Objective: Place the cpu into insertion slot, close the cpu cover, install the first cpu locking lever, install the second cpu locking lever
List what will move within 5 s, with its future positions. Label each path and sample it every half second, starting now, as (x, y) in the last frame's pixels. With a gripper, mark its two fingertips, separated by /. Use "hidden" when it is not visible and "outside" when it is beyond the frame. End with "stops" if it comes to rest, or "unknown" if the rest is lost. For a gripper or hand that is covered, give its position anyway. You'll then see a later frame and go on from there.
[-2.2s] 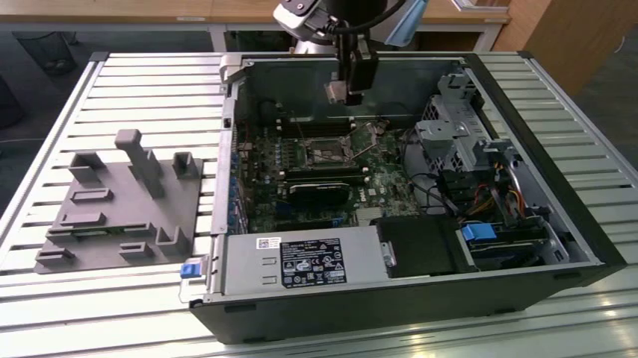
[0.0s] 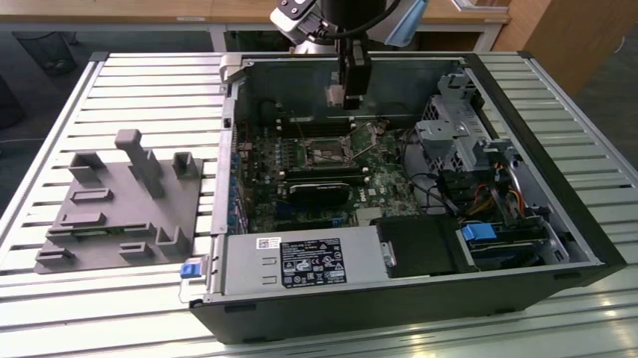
silver CPU chip: (340, 94) (340, 98) (340, 101) (340, 103) (340, 103) (340, 104) (340, 105) (339, 107) stops
gripper: (349, 122)/(345, 101) (348, 125)/(345, 105) (348, 129)/(344, 108) (348, 129)/(344, 109) (348, 130)/(344, 109) (348, 130)/(344, 110) (348, 131)/(344, 111) stops

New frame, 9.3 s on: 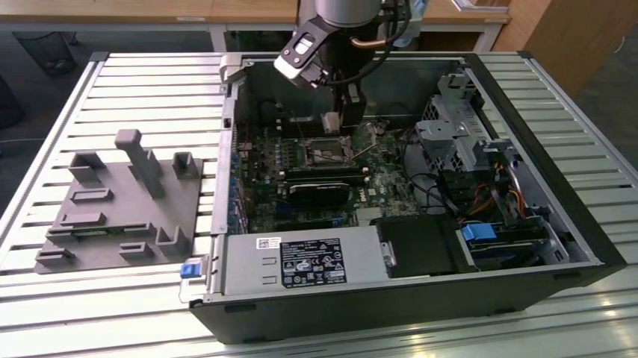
silver CPU chip: (336, 121) (335, 121) (334, 122) (333, 125) (332, 128) (331, 130) (330, 132) (329, 134) (328, 136) stops
gripper: (345, 145)/(340, 125) (343, 144)/(338, 125) (341, 145)/(337, 126) (340, 148)/(336, 129) (340, 149)/(335, 130) (339, 152)/(335, 133) (338, 154)/(334, 136) (338, 155)/(333, 137) (335, 157)/(331, 138) stops

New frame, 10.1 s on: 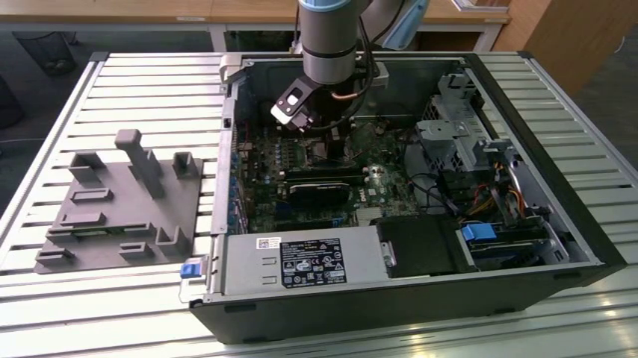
gripper: (332, 170)/(328, 150) (332, 170)/(328, 150) (332, 169)/(328, 149) (332, 167)/(328, 147) (332, 165)/(328, 145) (331, 160)/(329, 149) (330, 156)/(329, 152) stops

